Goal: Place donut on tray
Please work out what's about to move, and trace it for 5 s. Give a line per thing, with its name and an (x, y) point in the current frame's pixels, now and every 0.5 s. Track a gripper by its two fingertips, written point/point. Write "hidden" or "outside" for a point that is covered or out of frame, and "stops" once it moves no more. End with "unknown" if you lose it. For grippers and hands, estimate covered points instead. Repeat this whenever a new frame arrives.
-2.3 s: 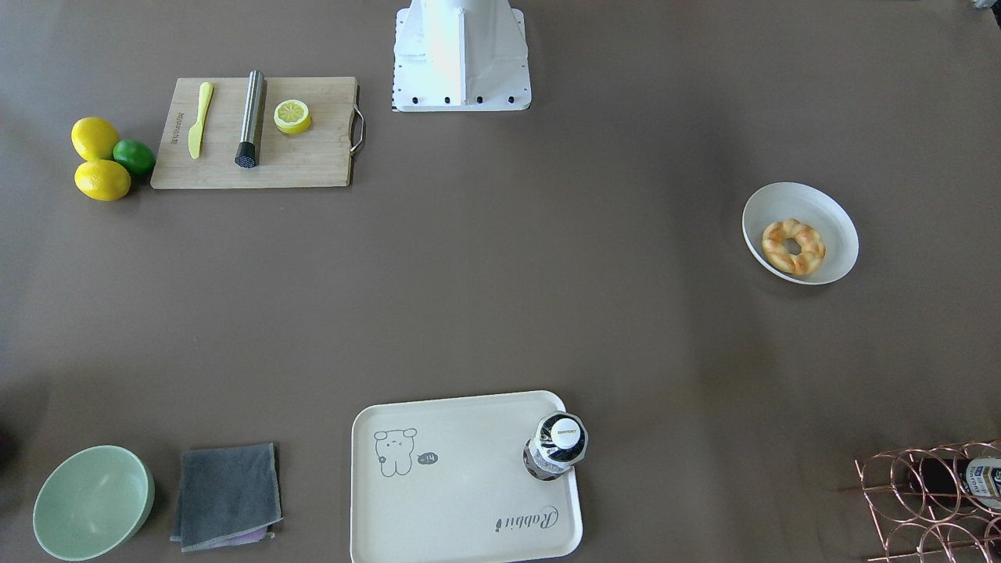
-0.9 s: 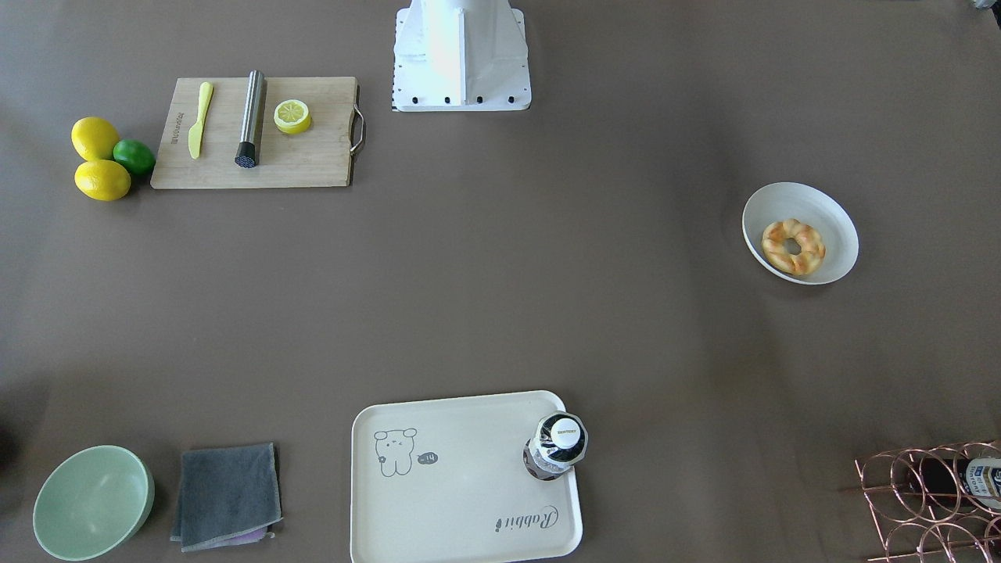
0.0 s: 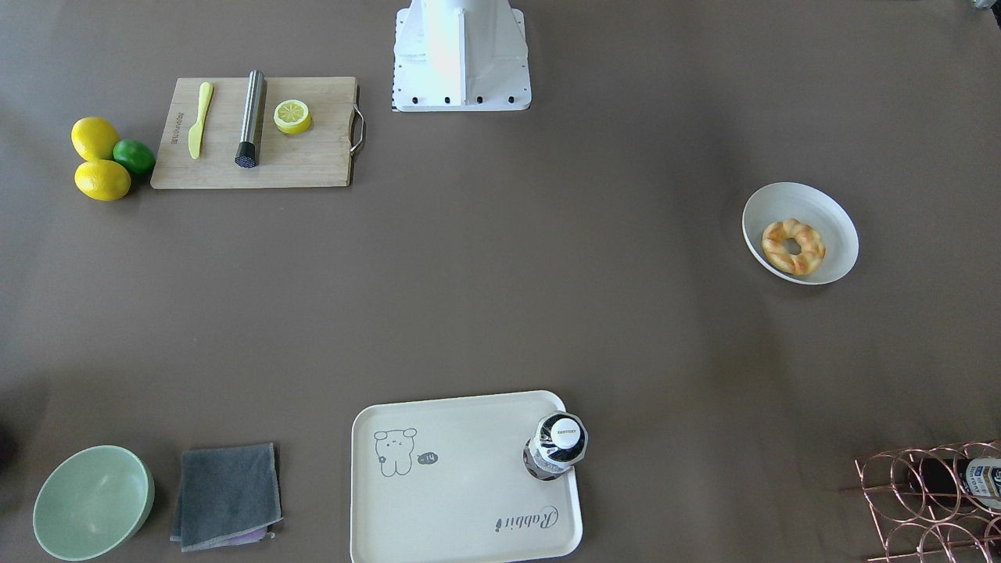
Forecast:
white shallow plate: (799, 233) (799, 233) (799, 233) (799, 233) (799, 233) (799, 233) (799, 233) (796, 233) (789, 232) (781, 233) (774, 235)
golden twisted donut: (793, 247) (793, 247) (793, 247) (793, 247) (793, 247) (793, 247) (793, 247) (790, 247) (784, 247) (777, 249) (772, 254)
robot's left gripper: outside outside outside/(980, 219) (958, 238)/(907, 232) (921, 247)/(874, 239) (895, 250)/(848, 241) (883, 253)/(839, 244) (860, 254)/(849, 251) (841, 248)/(839, 247) (853, 234)/(851, 234) (849, 224)/(847, 224)

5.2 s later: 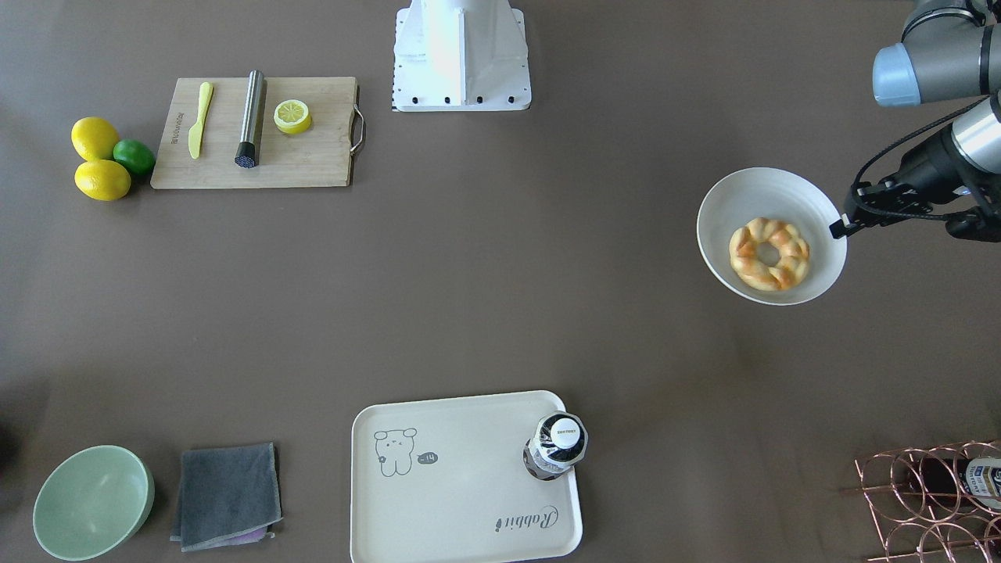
white shallow plate: (771, 236) (634, 257) (581, 247) (534, 236) (487, 225) (469, 222) (457, 219) (453, 215) stops
golden twisted donut: (770, 255) (637, 279) (586, 270) (540, 260) (495, 250) (478, 245) (466, 241) (462, 237) (461, 236) (460, 235) (457, 243)
robot's left gripper: (835, 233)/(834, 233) (704, 248)/(702, 248) (588, 229)/(586, 229) (569, 223)/(567, 223) (555, 213)/(553, 213) (533, 205)/(531, 205) (524, 204)/(522, 204) (519, 200)/(517, 200) (514, 196)/(512, 196) (512, 194)/(510, 194) (528, 195)/(497, 198)
robot's right gripper: outside outside outside outside (106, 250)/(48, 260) (304, 234)/(248, 240) (397, 211)/(343, 217) (405, 209)/(353, 212) (392, 210)/(375, 211) (386, 213)/(383, 213) (382, 216)/(380, 216)

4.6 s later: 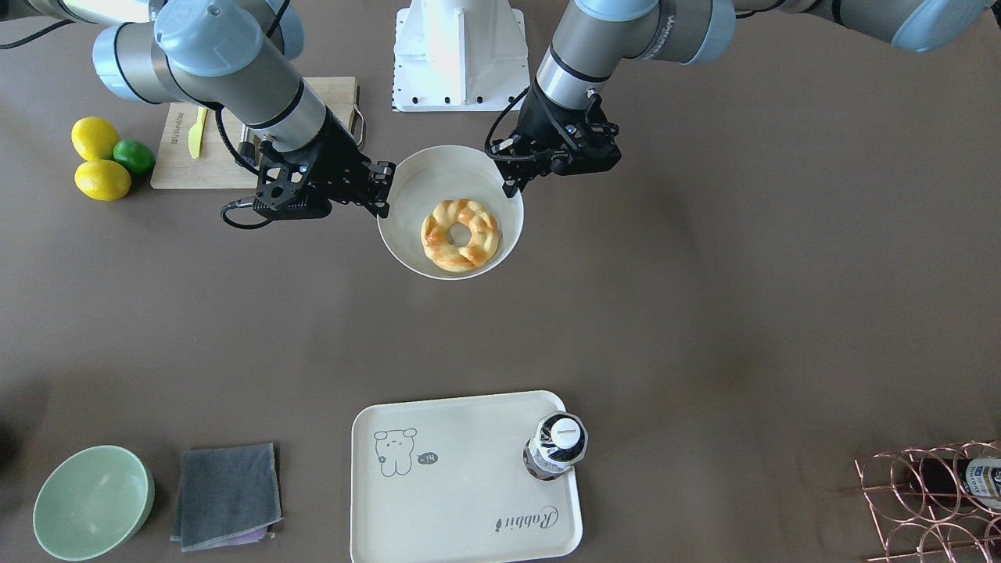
white shallow plate: (450, 213) (446, 222) (442, 232) (431, 251) (424, 312) (422, 405) (425, 452) (433, 478) (447, 472) stops
golden twisted donut: (460, 235) (456, 246) (452, 258) (441, 277) (430, 340) (421, 436) (423, 480) (429, 504) (444, 497) stops
robot's left gripper: (512, 194)/(509, 194) (533, 192)/(491, 196) (547, 188)/(495, 193) (628, 205)/(576, 212) (713, 225)/(661, 232) (829, 241)/(773, 247) (951, 240)/(889, 239) outside/(949, 233) outside/(967, 229) outside outside
robot's right gripper: (386, 213)/(383, 214) (381, 218)/(378, 218) (376, 227)/(374, 227) (370, 239)/(367, 239) (346, 276)/(344, 276) (360, 366)/(358, 365) (361, 430)/(360, 428) (386, 434)/(384, 433) (395, 435)/(386, 429) (320, 468)/(278, 436) (106, 413)/(53, 389)

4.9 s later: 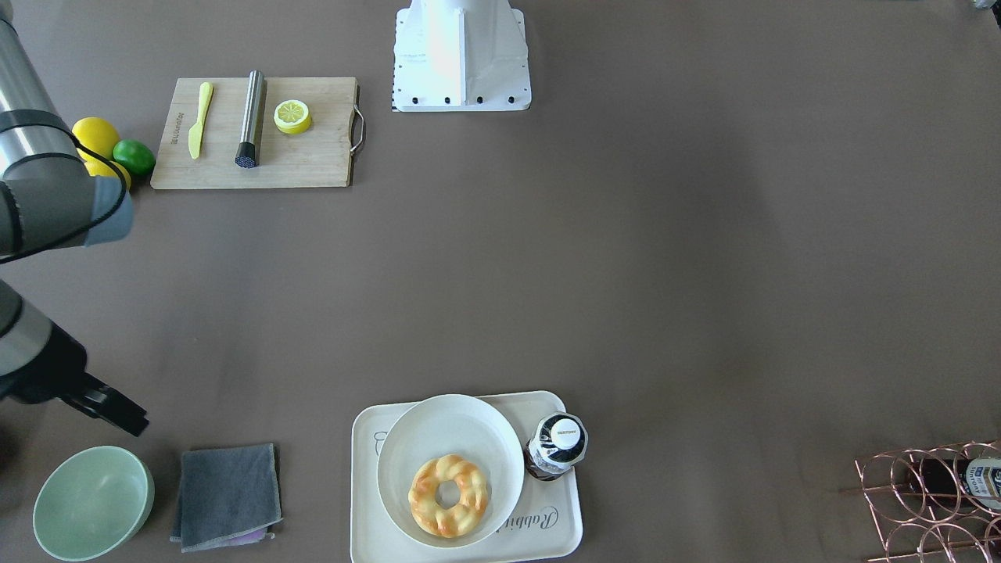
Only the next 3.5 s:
robot's right gripper: (150, 432)/(98, 406) outside outside outside outside outside outside outside

